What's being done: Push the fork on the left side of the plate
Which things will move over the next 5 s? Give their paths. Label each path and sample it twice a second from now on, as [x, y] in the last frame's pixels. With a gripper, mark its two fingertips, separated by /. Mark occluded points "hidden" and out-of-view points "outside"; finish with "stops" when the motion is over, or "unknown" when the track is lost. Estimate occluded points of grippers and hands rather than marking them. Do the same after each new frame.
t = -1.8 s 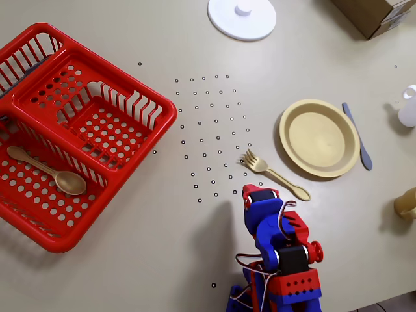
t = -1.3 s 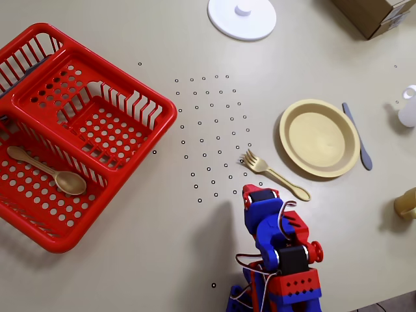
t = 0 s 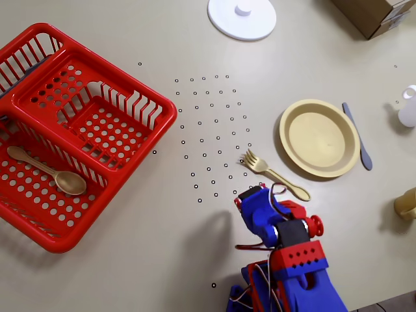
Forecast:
beige plastic fork: [276, 175] [276, 175] [276, 175] [276, 175] hidden hidden [282, 171] stops
red and blue robot gripper: [244, 201]/[249, 199] [258, 198]/[262, 196] [255, 193]/[260, 193] [241, 187]/[246, 189] [240, 178]/[244, 180] [242, 170]/[246, 173] [253, 159]/[258, 162] [257, 153]/[261, 156] [253, 155]/[258, 158] [250, 162]/[255, 166] [255, 166]/[260, 170]

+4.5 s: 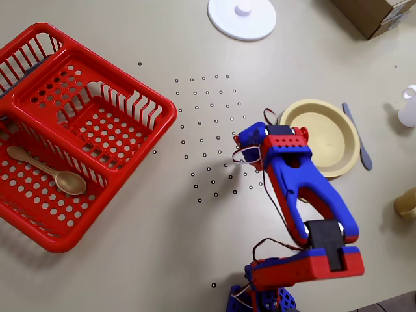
red and blue robot gripper: [250, 162]/[255, 166] [255, 166]/[260, 170] [259, 162]/[265, 166] [265, 153]/[270, 157] [269, 150]/[275, 154] [279, 157]/[285, 160] [304, 188]/[309, 190] [317, 205]/[322, 208] [312, 210]/[317, 212] [311, 213]/[316, 215] [311, 209]/[317, 212]

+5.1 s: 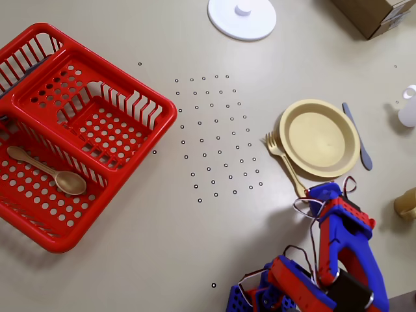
red and blue robot gripper: [311, 208]/[317, 211] [311, 208]/[316, 211] [309, 206]/[314, 209] [307, 203]/[312, 205] [305, 198]/[310, 200] [306, 197]/[311, 200] [306, 206]/[311, 208] [303, 210]/[308, 212] [301, 207]/[306, 210] [302, 199]/[307, 201] [297, 193]/[302, 195]

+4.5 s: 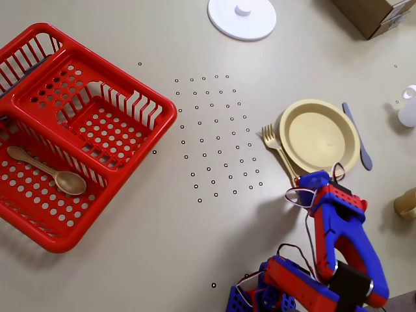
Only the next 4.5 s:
red and blue robot gripper: [302, 199]/[307, 201] [297, 193]/[302, 195] [292, 187]/[297, 188] [267, 183]/[272, 179] [262, 190]/[267, 187] [252, 189]/[258, 186] [246, 190]/[252, 187] stops

